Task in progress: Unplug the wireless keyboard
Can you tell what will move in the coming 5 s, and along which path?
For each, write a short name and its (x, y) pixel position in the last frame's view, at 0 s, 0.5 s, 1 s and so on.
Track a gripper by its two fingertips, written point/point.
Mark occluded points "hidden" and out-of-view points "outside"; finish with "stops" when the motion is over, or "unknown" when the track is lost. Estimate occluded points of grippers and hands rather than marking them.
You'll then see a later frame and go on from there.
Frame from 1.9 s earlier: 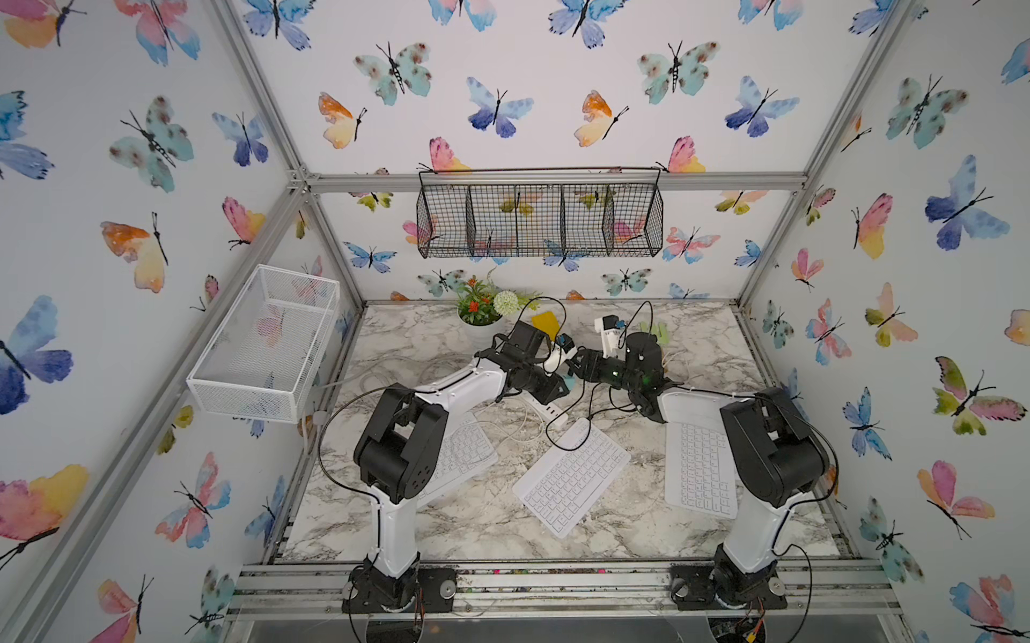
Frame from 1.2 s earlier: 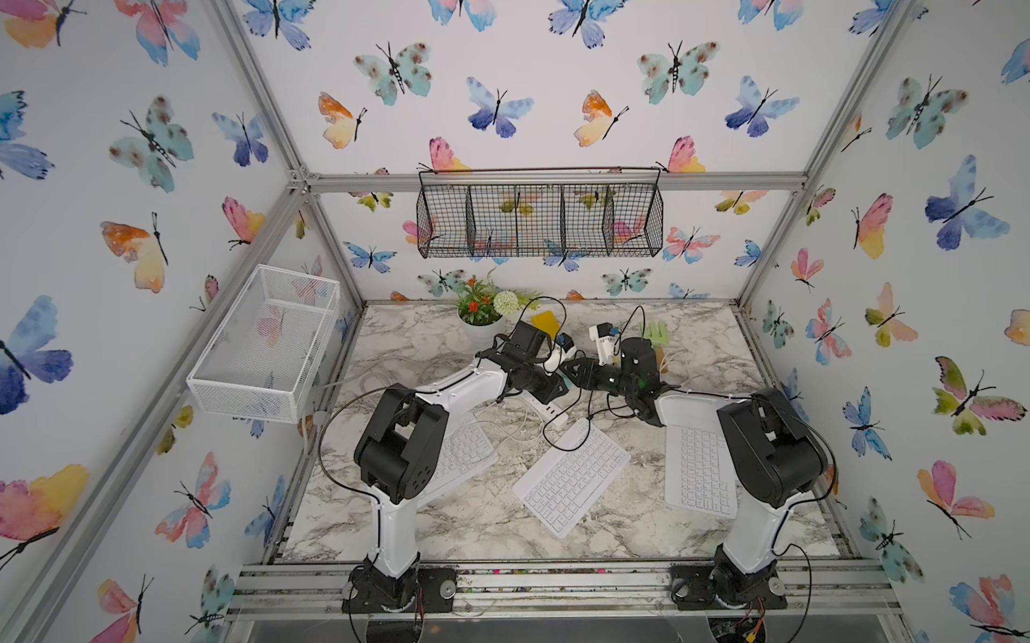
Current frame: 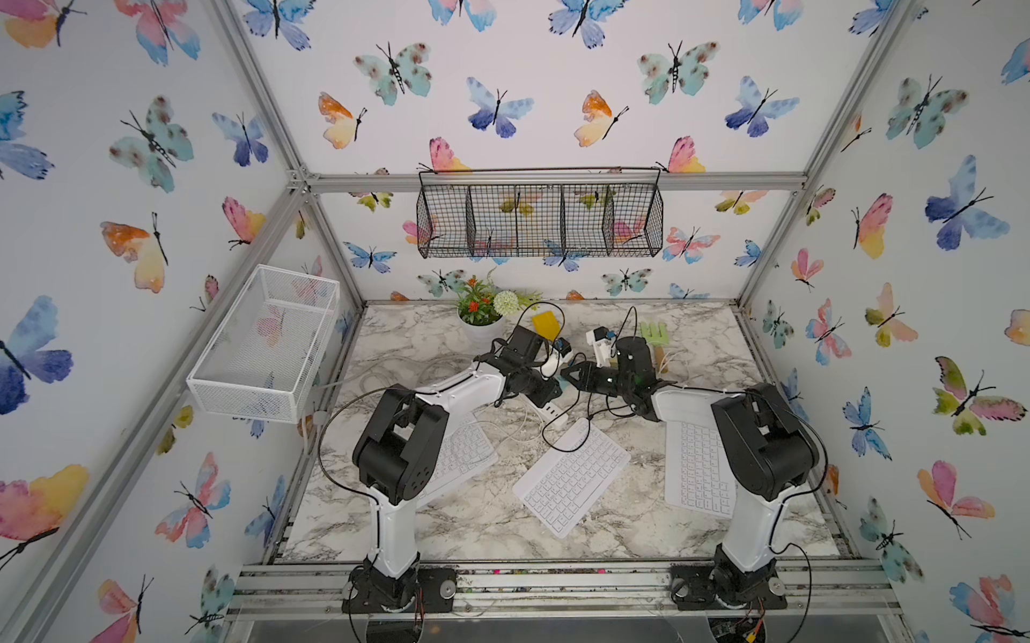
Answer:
robot's left gripper: (554, 387)/(561, 394) (557, 385)/(564, 390) (556, 383)/(563, 389) (563, 382)/(570, 386) (559, 383)/(566, 389) (566, 383)/(573, 388) (565, 381)/(572, 387) (565, 383)/(572, 388) (572, 382)/(579, 387) (558, 410)/(564, 415) (565, 371)/(573, 375)
robot's right gripper: (563, 370)/(565, 371) (568, 370)/(570, 370) (566, 366)/(568, 366) (576, 365)/(578, 365) (570, 365)/(571, 366) (580, 366)/(582, 366) (580, 362)/(582, 362) (581, 365)/(583, 365) (588, 361)/(590, 362) (607, 330)/(609, 330) (598, 364)/(599, 364)

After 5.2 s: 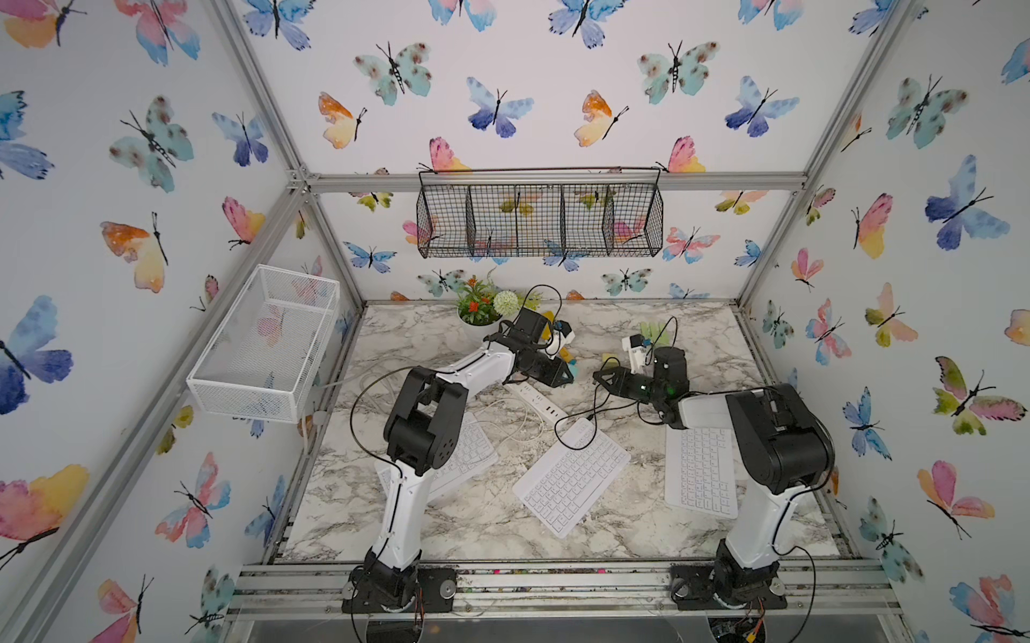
robot's left gripper: (563, 374)/(570, 377) (560, 380)/(567, 382) (548, 374)/(564, 377) (542, 370)/(561, 373) (539, 359)/(557, 362) (545, 417)/(559, 423) (545, 445)/(556, 450) (553, 459)/(564, 464) (561, 464)/(575, 475) (562, 463)/(576, 476) (556, 458)/(570, 470)
robot's right gripper: (594, 375)/(596, 375) (590, 372)/(592, 373) (589, 373)/(592, 374) (582, 373)/(592, 373) (592, 388)/(607, 385) (609, 406)/(623, 403) (605, 410)/(619, 408) (603, 419)/(613, 419) (594, 424)/(605, 426) (601, 414)/(604, 414) (632, 420)/(635, 420)

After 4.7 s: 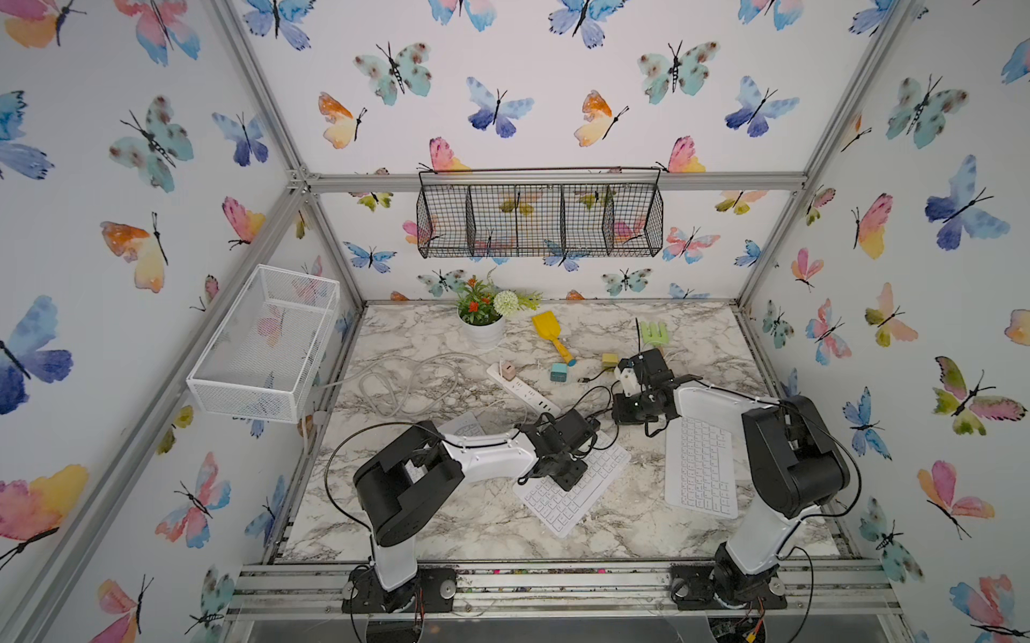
robot's left gripper: (561, 465)/(575, 478) (552, 455)/(567, 466) (544, 459)/(559, 469) stops
robot's right gripper: (614, 416)/(616, 416) (629, 424)/(641, 423) (617, 395)/(629, 397) (590, 391)/(601, 396) (573, 393)/(586, 400) (572, 403)/(586, 410) (573, 414)/(585, 420) (574, 409)/(584, 416) (576, 401)/(585, 408) (573, 404)/(583, 410) (576, 412)/(581, 415)

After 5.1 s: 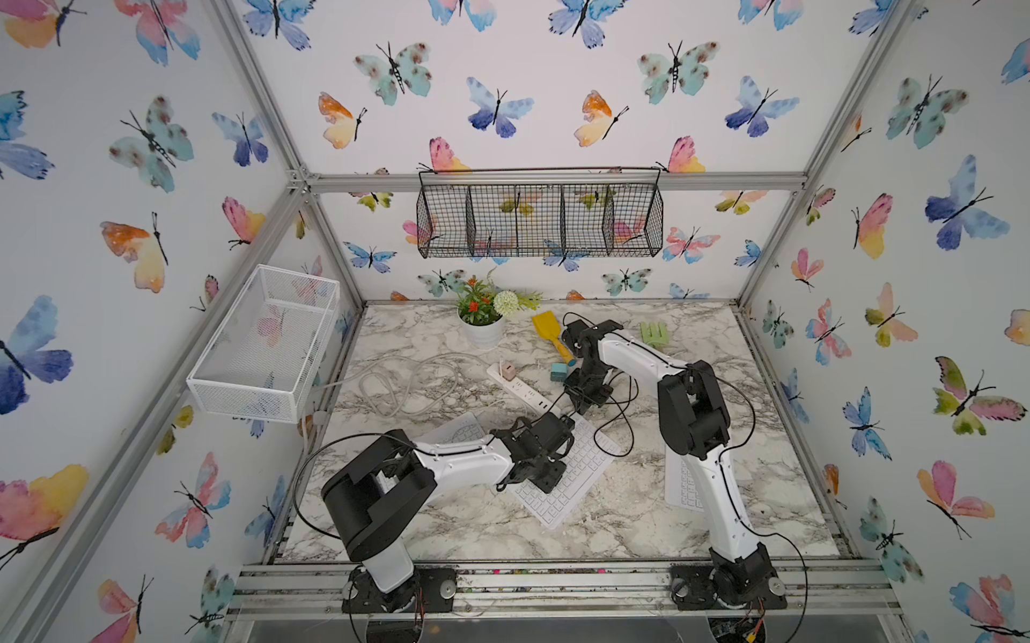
robot's left gripper: (543, 465)/(558, 477) (553, 459)/(569, 472) (554, 459)/(569, 471) (554, 457)/(569, 468) (554, 457)/(569, 468) (555, 456)/(570, 466) (555, 456)/(570, 466) (555, 456)/(570, 466) (550, 458)/(567, 468) (532, 419)/(554, 426) (476, 386)/(495, 383)
robot's right gripper: (577, 413)/(581, 415) (577, 413)/(580, 415) (578, 412)/(581, 415) (573, 404)/(576, 406) (576, 403)/(578, 406) (575, 401)/(578, 403) (578, 398)/(581, 400) (582, 391)/(585, 392) (590, 391)/(600, 395) (580, 375)/(597, 377) (552, 357)/(565, 353)

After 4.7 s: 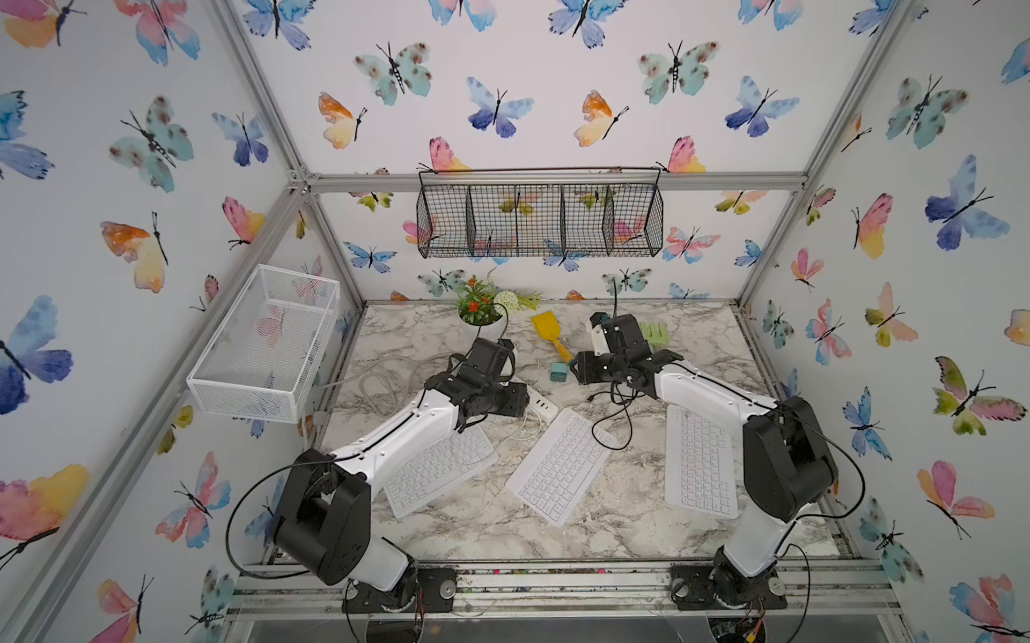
pink charger: (505, 370) (505, 370) (505, 370) (505, 370) (505, 370) (505, 371) (505, 371) (505, 370) (505, 365) (499, 349) (514, 348)
robot's left gripper: (505, 398)/(528, 401) (471, 384)/(488, 380) (478, 387)/(494, 380) (478, 382)/(493, 374) (478, 383)/(494, 374) (484, 385)/(498, 377) (490, 387)/(500, 381) stops
robot's right gripper: (571, 367)/(586, 366) (542, 362)/(554, 356) (515, 376)/(526, 367) (501, 373)/(512, 363) (499, 370)/(506, 364) (496, 371)/(503, 365) (499, 375)/(506, 368) (498, 371)/(505, 364) (500, 375)/(506, 367) (492, 358)/(498, 351) (488, 359)/(494, 352)

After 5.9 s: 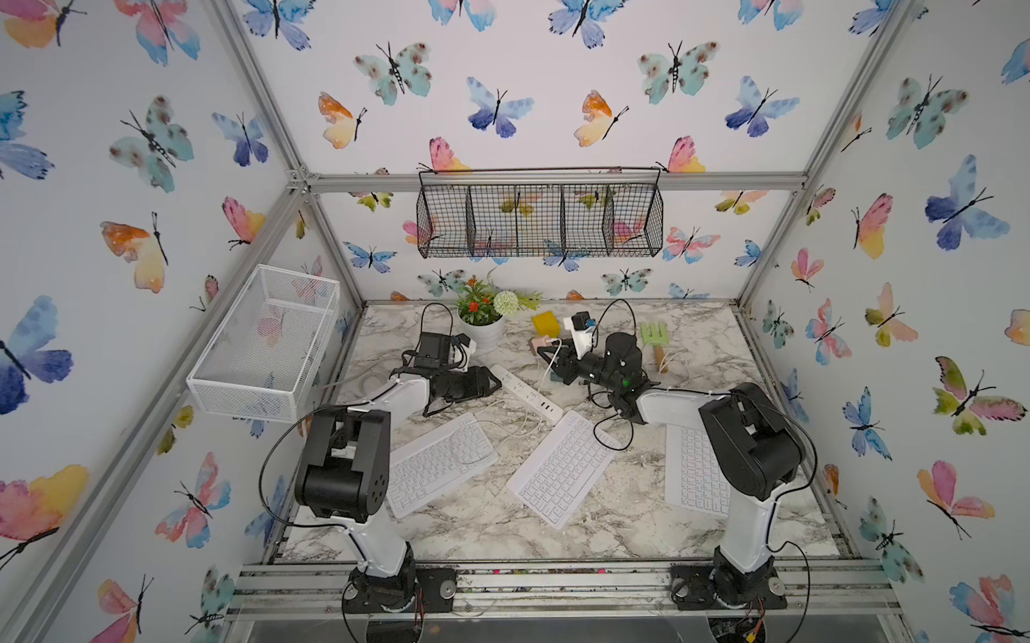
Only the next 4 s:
pink charger: (541, 346) (537, 368) (534, 390) (536, 402) stops
robot's left gripper: (483, 388)/(500, 384) (489, 363)/(506, 370) (516, 390)/(526, 410) (527, 401)/(532, 419) (531, 406)/(536, 424) (530, 399)/(535, 417) (531, 408)/(535, 424) (538, 408)/(541, 423) (539, 413)/(541, 421)
robot's right gripper: (537, 350)/(544, 345) (537, 380)/(541, 374) (536, 401)/(537, 393) (540, 410)/(540, 401) stops

